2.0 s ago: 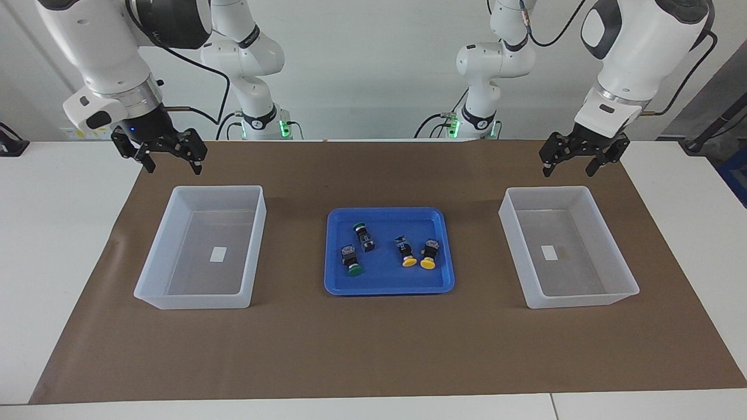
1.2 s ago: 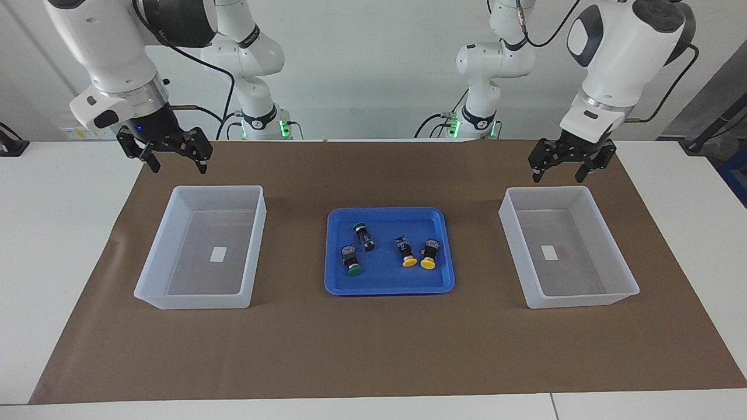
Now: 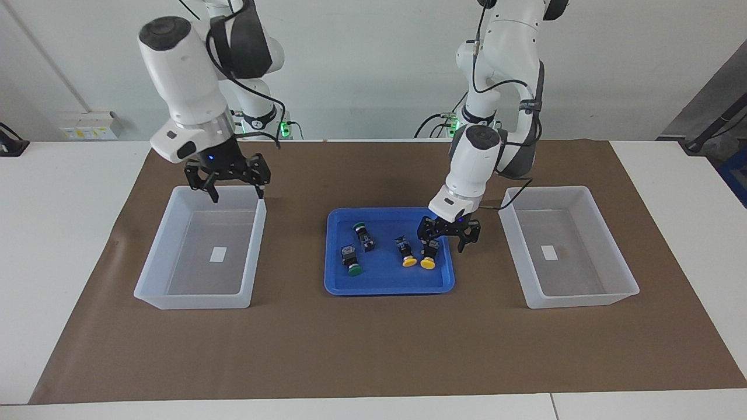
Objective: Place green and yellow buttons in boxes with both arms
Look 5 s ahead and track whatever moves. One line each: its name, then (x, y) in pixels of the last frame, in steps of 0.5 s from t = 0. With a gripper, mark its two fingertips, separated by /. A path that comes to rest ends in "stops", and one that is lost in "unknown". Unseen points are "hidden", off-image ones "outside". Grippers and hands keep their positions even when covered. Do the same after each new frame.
green push button: (364, 237) (364, 237) (364, 237) (364, 237) (363, 236) (358, 234) (324, 227) (217, 233) (210, 245) (221, 248) (223, 246)
robot's left gripper: (428, 249)/(460, 251) (419, 252)/(450, 254) (426, 254)/(449, 255) (427, 253)/(448, 255) (425, 252)/(448, 254) (421, 251)/(448, 254) (417, 250)/(449, 253) (418, 253)/(450, 256) (412, 253)/(443, 256) (412, 255)/(435, 258) (417, 258)/(430, 259)
robot's right gripper: (215, 198)/(257, 195) (291, 248)/(327, 241) (340, 244)/(371, 233) (347, 246)/(375, 235) (356, 244)/(371, 239) (355, 240)/(365, 237) (322, 231)/(334, 228) (213, 234)/(226, 232) (195, 246)/(208, 244) (191, 254)/(220, 247) (203, 242)/(243, 235)

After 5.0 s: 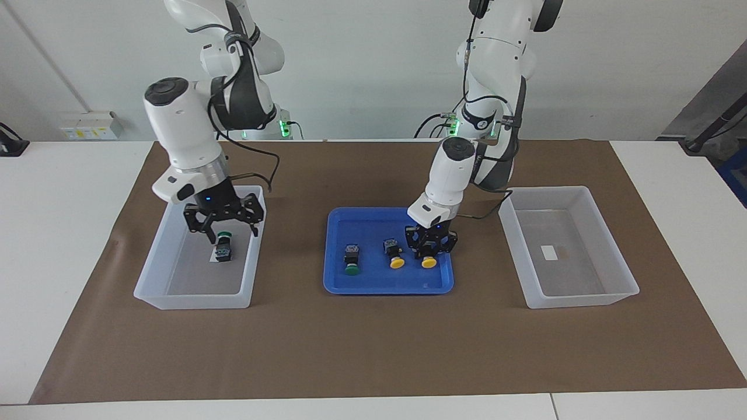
green push button: (351, 259) (351, 259) (351, 259) (351, 259) (351, 259) (350, 250) (301, 239) (204, 239) (193, 247) (201, 253) (201, 252)
yellow push button: (428, 253) (455, 259) (540, 263) (568, 258) (563, 256) (556, 260) stops
robot's left gripper: (417, 258)/(430, 259) (444, 263)/(459, 263) (528, 266)/(542, 266) (562, 259)/(576, 259) (545, 262)/(558, 261) (549, 261)/(577, 261) (525, 263)/(552, 261) (435, 267)/(459, 263) (391, 261)/(413, 259) (389, 260)/(404, 258) (393, 264)/(403, 262)
robot's right gripper: (212, 241)/(251, 235) (291, 258)/(327, 258) (336, 267)/(370, 266) (336, 268)/(368, 266) (339, 265)/(367, 264) (347, 262)/(362, 262) (294, 231)/(311, 230) (187, 241)/(204, 236) (187, 253)/(202, 248) (183, 260)/(209, 251) (186, 254)/(224, 247)

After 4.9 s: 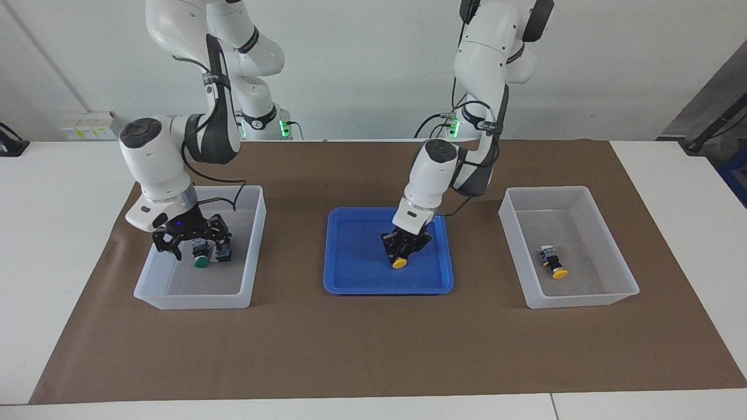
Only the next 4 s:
yellow push button: (396, 253) (418, 260) (506, 253) (568, 249) (574, 254) (567, 259) stops
robot's left gripper: (392, 263)/(402, 262) (415, 270)/(425, 268) (506, 261)/(517, 259) (578, 255)/(589, 255) (571, 263)/(581, 262) (567, 261)/(594, 259) (562, 220)/(594, 220) (541, 178)/(579, 179) (535, 162)/(574, 163)
robot's right gripper: (181, 257)/(219, 249) (197, 230)/(237, 228) (155, 164)/(198, 165) (153, 150)/(196, 152) stops

